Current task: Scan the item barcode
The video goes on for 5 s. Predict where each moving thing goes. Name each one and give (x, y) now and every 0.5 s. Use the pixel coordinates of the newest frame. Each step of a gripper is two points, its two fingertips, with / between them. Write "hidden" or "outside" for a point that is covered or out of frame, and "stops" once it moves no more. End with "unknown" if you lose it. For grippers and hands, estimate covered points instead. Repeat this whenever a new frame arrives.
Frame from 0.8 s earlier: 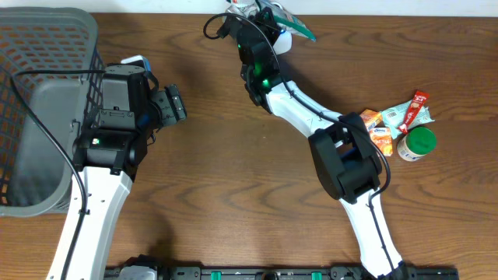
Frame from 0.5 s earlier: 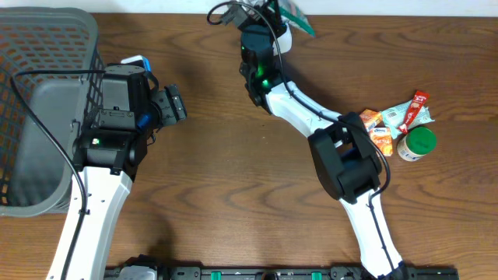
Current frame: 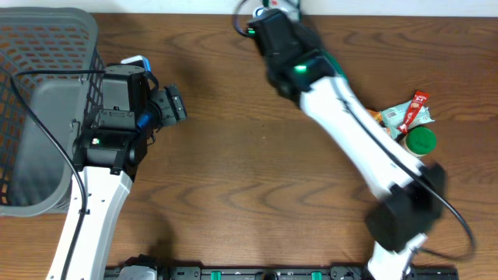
green and white flat packet: (310, 43) (342, 104) (333, 110) (324, 116) (319, 119) stops
robot's left gripper: (142, 102)/(177, 93) (142, 102)/(177, 93) (142, 102)/(177, 93) (142, 102)/(177, 93) (142, 102)/(177, 93) (142, 102)/(177, 93) (142, 103)/(177, 93) (142, 102)/(177, 93) (142, 102)/(177, 93) (142, 102)/(177, 93) (116, 113)/(155, 102)
robot's right gripper: (306, 44)/(306, 44) (339, 106)/(347, 104) (330, 115)/(367, 106) (330, 115)/(367, 106) (378, 96)/(434, 85) (428, 207)/outside (404, 151)/(461, 152) (369, 151)/(411, 153) (355, 159)/(394, 159) stops

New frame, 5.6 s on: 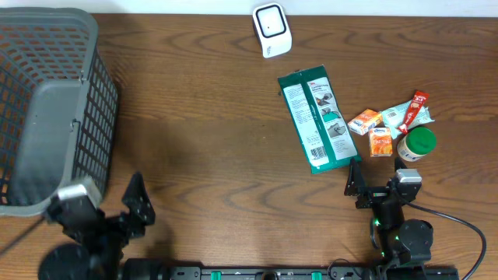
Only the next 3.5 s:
robot's left gripper: (99, 183)/(140, 174) (91, 152)/(134, 150) (126, 153)/(160, 149) (134, 162)/(166, 157) stops

